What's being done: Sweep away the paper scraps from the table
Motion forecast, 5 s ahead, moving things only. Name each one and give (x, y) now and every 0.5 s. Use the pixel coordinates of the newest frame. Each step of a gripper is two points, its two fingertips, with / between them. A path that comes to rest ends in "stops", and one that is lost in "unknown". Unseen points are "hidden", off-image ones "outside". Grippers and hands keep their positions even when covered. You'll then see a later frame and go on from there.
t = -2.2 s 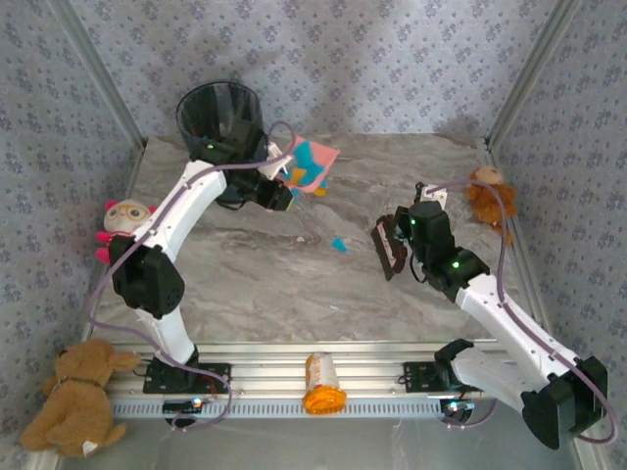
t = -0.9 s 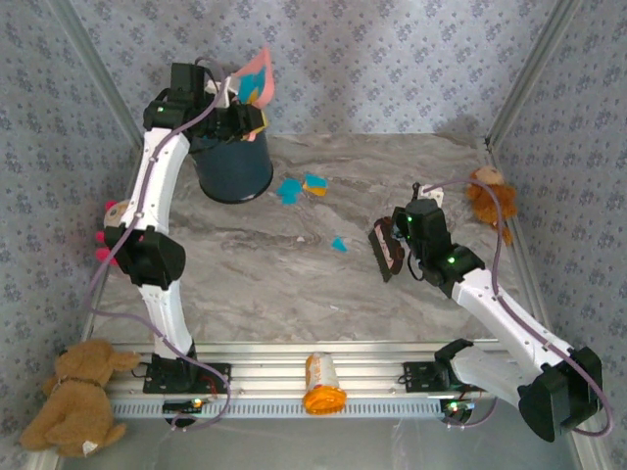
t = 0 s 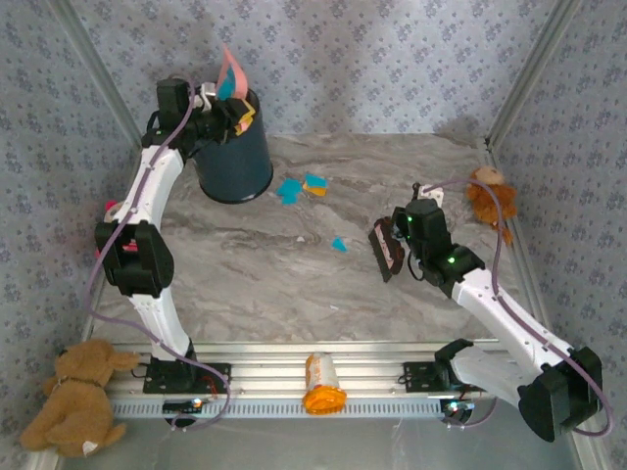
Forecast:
large blue paper scrap: (227, 82) (224, 78) (219, 70) hidden hidden hidden (223, 77) hidden hidden hidden (217, 65)
robot's left gripper: (251, 118)/(253, 111) (252, 107)/(251, 100) (252, 101)/(249, 93) (258, 105)/(254, 98) (255, 102)/(251, 95) (258, 93)/(253, 86) (260, 101)/(256, 94) (260, 111)/(259, 103) (257, 111)/(255, 104) (254, 96)/(250, 89) (261, 100)/(257, 93)

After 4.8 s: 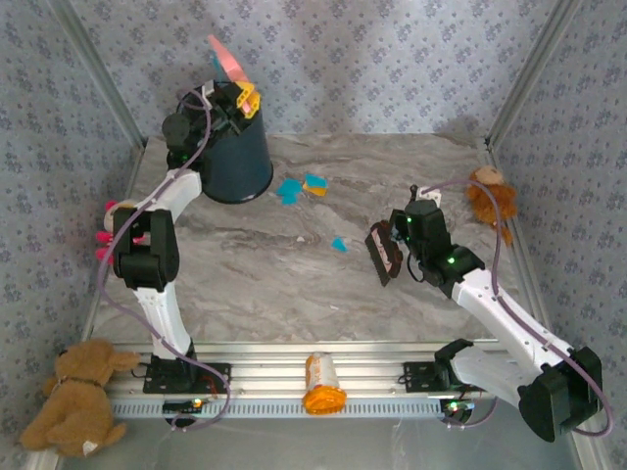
pink dustpan: (232, 70) (240, 80) (259, 113) (273, 159) (285, 207) (295, 245) (295, 250) (294, 260) (288, 268) stops
brown hand brush: (388, 247) (388, 247) (386, 247) (375, 248) (361, 249) (346, 251) (339, 252) (344, 234) (334, 191) (308, 176) (311, 190)
large blue paper scrap: (217, 65) hidden (269, 116) (279, 157) (291, 209) (301, 252) (299, 254) (296, 261) (290, 268) stops
robot's left gripper: (257, 93)/(252, 87) (261, 113)/(260, 106) (268, 144)/(272, 139) (275, 221)/(281, 222) (268, 257)/(274, 260) (267, 269)/(273, 273) (269, 271)/(275, 275) (263, 280)/(269, 284) (254, 289)/(259, 294) stops
robot's right gripper: (398, 213)/(406, 215) (398, 213)/(406, 215) (397, 213)/(406, 215) (395, 216)/(404, 218) (378, 216)/(386, 216) (357, 215)/(364, 214) (348, 218)/(355, 218) (358, 204)/(365, 204) (349, 150)/(355, 152) (327, 142)/(332, 146) (337, 167)/(342, 172)

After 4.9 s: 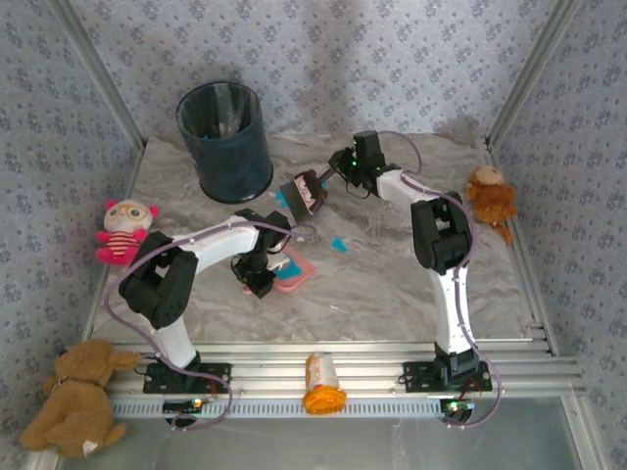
brown hand brush: (308, 192) (325, 183) (343, 174) (355, 169) (338, 166) (326, 173) (324, 195) (335, 209) (353, 209) (351, 213) (335, 215)
blue paper scrap: (287, 196) (297, 202) (307, 208) (313, 211) (313, 211) (312, 216) (308, 230) (304, 246) stops
blue paper scrap: (315, 181) (315, 181) (315, 181) (315, 181) (315, 181) (315, 188) (316, 207) (320, 227) (323, 231) (322, 232) (317, 234)
orange paper scrap: hidden hidden hidden (315, 188) (315, 188) (314, 196) (313, 215) (317, 235) (318, 238) (317, 238) (311, 239)
robot's right gripper: (333, 161)/(337, 166) (353, 174)/(359, 178) (352, 152)/(358, 153) (355, 137)/(363, 137) (334, 132)/(341, 129) (313, 147)/(318, 142) (310, 179)/(314, 173) (320, 187)/(326, 182) (349, 179)/(357, 176) (342, 185)/(350, 183) (325, 189)/(333, 187)

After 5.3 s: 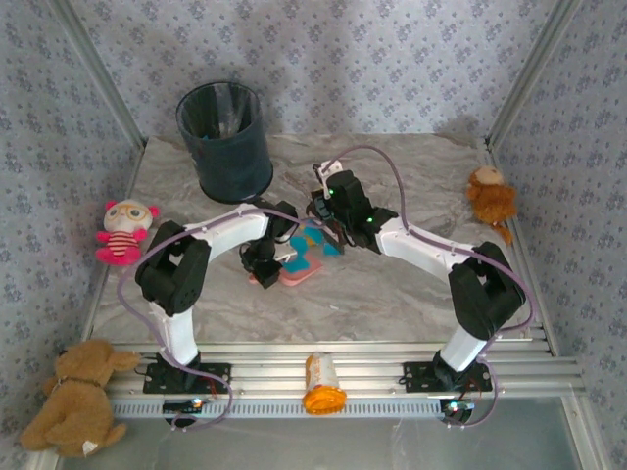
pink dustpan: (293, 263) (295, 261) (295, 261) (294, 268) (301, 270) (306, 266) (306, 265) (308, 254) (319, 220) (316, 174) (308, 128)
brown hand brush: (326, 216) (318, 231) (334, 225) (357, 232) (343, 239) (330, 243) (341, 241) (371, 242) (389, 248) stops
large blue paper scrap: (295, 263) (295, 264) (295, 264) (293, 272) (301, 275) (305, 272) (305, 271) (307, 260) (316, 226) (314, 180) (308, 134)
blue paper scrap: (298, 246) (292, 241) (291, 241) (291, 247) (298, 249) (303, 246) (302, 245) (304, 235) (312, 204) (307, 160) (298, 116)
blue paper scrap: (313, 235) hidden (293, 236) (293, 243) (300, 245) (306, 242) (305, 241) (306, 233) (313, 201) (306, 157) (295, 112)
orange paper scrap: (308, 240) hidden (297, 238) (297, 243) (303, 245) (309, 243) (309, 243) (305, 235) (307, 206) (300, 168) (290, 130)
triangular blue paper scrap: (331, 250) (324, 255) (328, 255) (328, 255) (326, 256) (318, 261) (319, 261) (320, 250) (329, 215) (324, 166) (313, 117)
robot's left gripper: (258, 281)/(263, 286) (260, 278)/(265, 283) (260, 278)/(265, 283) (257, 284)/(262, 290) (265, 283)/(270, 288) (269, 278)/(273, 284) (269, 278)/(273, 284) (272, 270)/(277, 276) (284, 244)/(289, 250) (295, 199)/(302, 203) (288, 169)/(295, 171)
robot's right gripper: (317, 193)/(325, 190) (309, 200)/(316, 197) (329, 193)/(337, 191) (360, 203)/(368, 203) (346, 204)/(354, 205) (331, 208)/(339, 208) (340, 208)/(348, 207) (375, 208)/(384, 209) (395, 213)/(404, 214) stops

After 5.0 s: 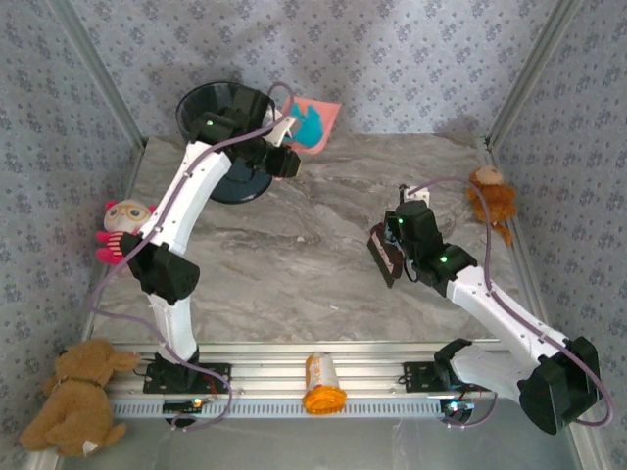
pink dustpan: (308, 128) (270, 93) (249, 78) (245, 78) (242, 79) (238, 73) (236, 71) (237, 74) (237, 83) (240, 94) (257, 112)
large blue paper scrap: (308, 134) (274, 99) (249, 82) (243, 84) (238, 86) hidden hidden hidden hidden hidden hidden
blue paper scrap: (298, 116) (261, 88) (239, 84) (235, 88) (232, 91) hidden hidden hidden hidden hidden hidden
blue paper scrap: (295, 112) (261, 84) hidden hidden hidden hidden hidden hidden hidden hidden hidden
orange paper scrap: (290, 130) (258, 110) hidden hidden hidden hidden hidden hidden hidden hidden hidden
triangular blue paper scrap: (313, 117) (275, 86) (251, 72) (245, 75) (240, 80) hidden hidden hidden hidden hidden hidden
robot's left gripper: (288, 168)/(295, 170) (271, 140)/(278, 138) (262, 120)/(266, 115) (260, 124)/(263, 117) (262, 112)/(263, 105) (260, 102)/(259, 94) (259, 93)/(255, 86) (261, 99)/(257, 92) (258, 115)/(258, 108) (251, 132)/(254, 127) (257, 158)/(264, 157)

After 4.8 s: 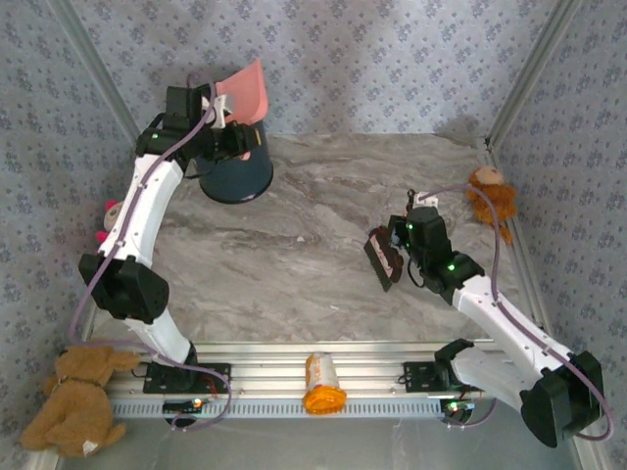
pink dustpan: (242, 100) (279, 129) (312, 164) (322, 198) (322, 218) (324, 228) stops
brown hand brush: (387, 253) (389, 256) (392, 255) (394, 255) (395, 254) (395, 254) (395, 254) (395, 247) (394, 238) (394, 229) (369, 218)
robot's left gripper: (252, 144)/(258, 141) (264, 170)/(272, 171) (280, 194)/(287, 198) (290, 219)/(296, 224) (292, 239)/(298, 243) (296, 249)/(301, 253) (293, 249)/(300, 255) (288, 250)/(298, 258) (283, 244)/(294, 253) (257, 236)/(270, 243) (233, 241)/(248, 243)
robot's right gripper: (396, 218)/(404, 219) (399, 222)/(407, 223) (403, 222)/(411, 224) (405, 222)/(413, 224) (407, 221)/(415, 223) (408, 221)/(416, 223) (408, 221)/(416, 223) (408, 221)/(416, 223) (406, 221)/(414, 222) (395, 198)/(404, 198) (360, 186)/(368, 183)

